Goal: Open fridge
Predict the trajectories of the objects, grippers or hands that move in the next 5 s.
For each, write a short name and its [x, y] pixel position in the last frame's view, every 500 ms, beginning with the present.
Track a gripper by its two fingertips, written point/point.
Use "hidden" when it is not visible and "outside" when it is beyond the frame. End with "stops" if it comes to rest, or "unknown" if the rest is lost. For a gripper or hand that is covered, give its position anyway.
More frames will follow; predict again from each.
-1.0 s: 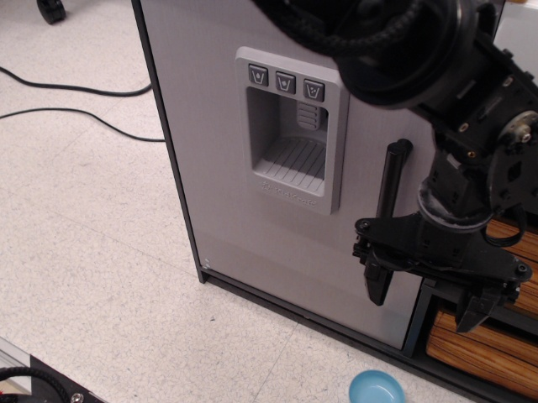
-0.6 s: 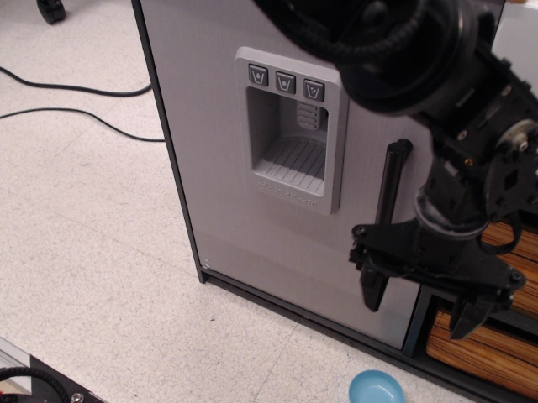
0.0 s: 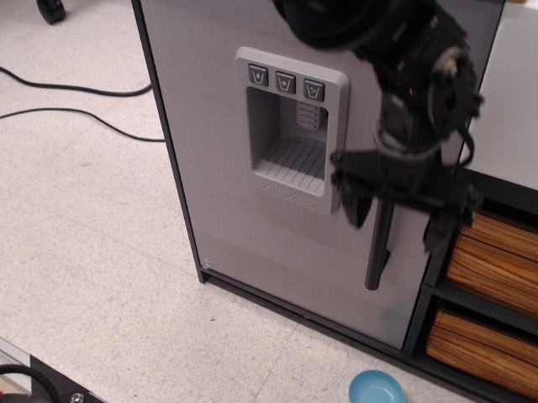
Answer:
gray fridge door: [308, 147] [308, 147] [308, 147] [308, 147] [308, 147] [300, 156] [288, 170] [293, 168] stops
black robot gripper: [357, 228]/[429, 251] [359, 187]/[431, 207] [369, 168]/[437, 187] [374, 167]/[433, 184] [379, 168]/[408, 175] [355, 186]/[381, 195] [314, 216]/[339, 228] [316, 244]/[380, 265] [388, 284]/[462, 318] [405, 253]/[481, 283] [423, 222]/[499, 249]

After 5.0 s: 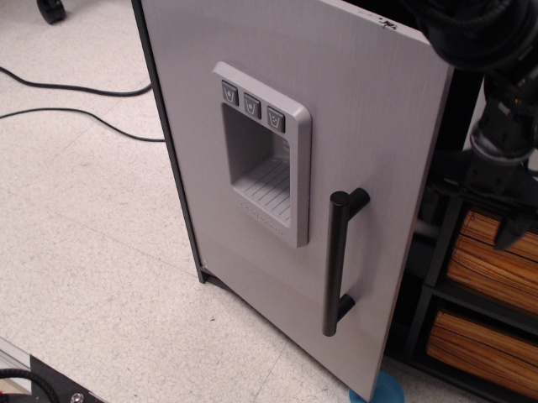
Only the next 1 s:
gray fridge door: [293, 166] [288, 170] [263, 186]
black robot gripper: [423, 222]/[499, 249] [411, 187]/[477, 214] [357, 181]/[410, 207]

